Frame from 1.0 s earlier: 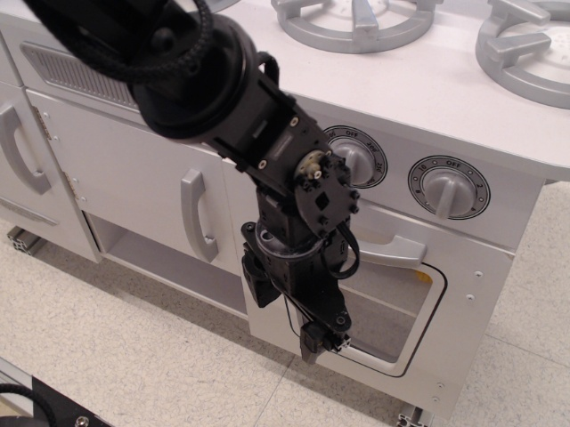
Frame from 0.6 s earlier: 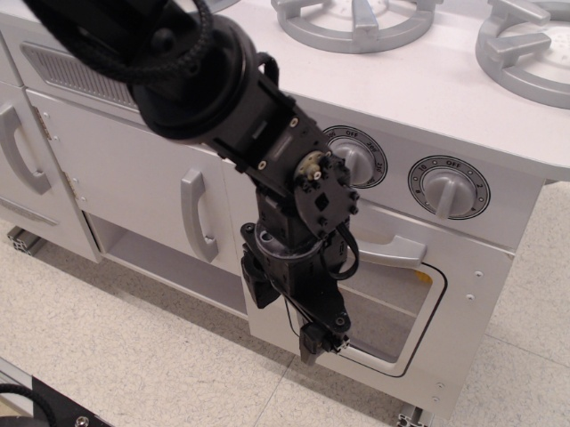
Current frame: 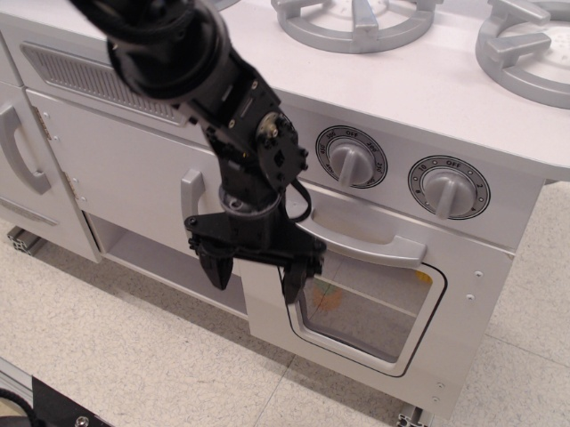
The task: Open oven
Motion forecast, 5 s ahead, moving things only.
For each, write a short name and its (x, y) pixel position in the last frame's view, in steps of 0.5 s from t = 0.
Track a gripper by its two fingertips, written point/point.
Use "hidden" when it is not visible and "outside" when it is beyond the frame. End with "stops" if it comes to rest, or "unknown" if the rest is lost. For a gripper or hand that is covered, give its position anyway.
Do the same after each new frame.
white oven door with window: (357, 293) (357, 293) (357, 293) (357, 293) (358, 293) (351, 313) (347, 344) (347, 347) (347, 348) (348, 349) (359, 375)
black robot gripper: (222, 289)/(289, 303) (226, 272)/(293, 260) (245, 264)/(307, 238) (269, 263)/(327, 232) (276, 266)/(330, 228) (260, 298)/(321, 266) (211, 333)/(287, 318) (214, 277)/(290, 272) (218, 254)/(290, 249) (234, 306)/(301, 298) (258, 363)/(327, 356)

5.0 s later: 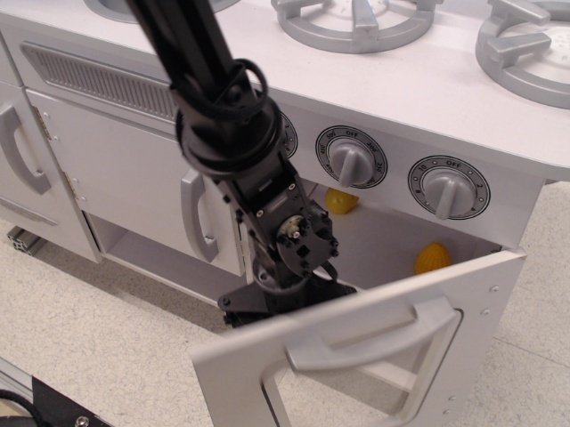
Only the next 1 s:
white oven door with window: (359, 375) (459, 390) (534, 378)
black robot gripper: (258, 363)/(327, 356) (321, 383)/(395, 396) (401, 425)/(472, 425)

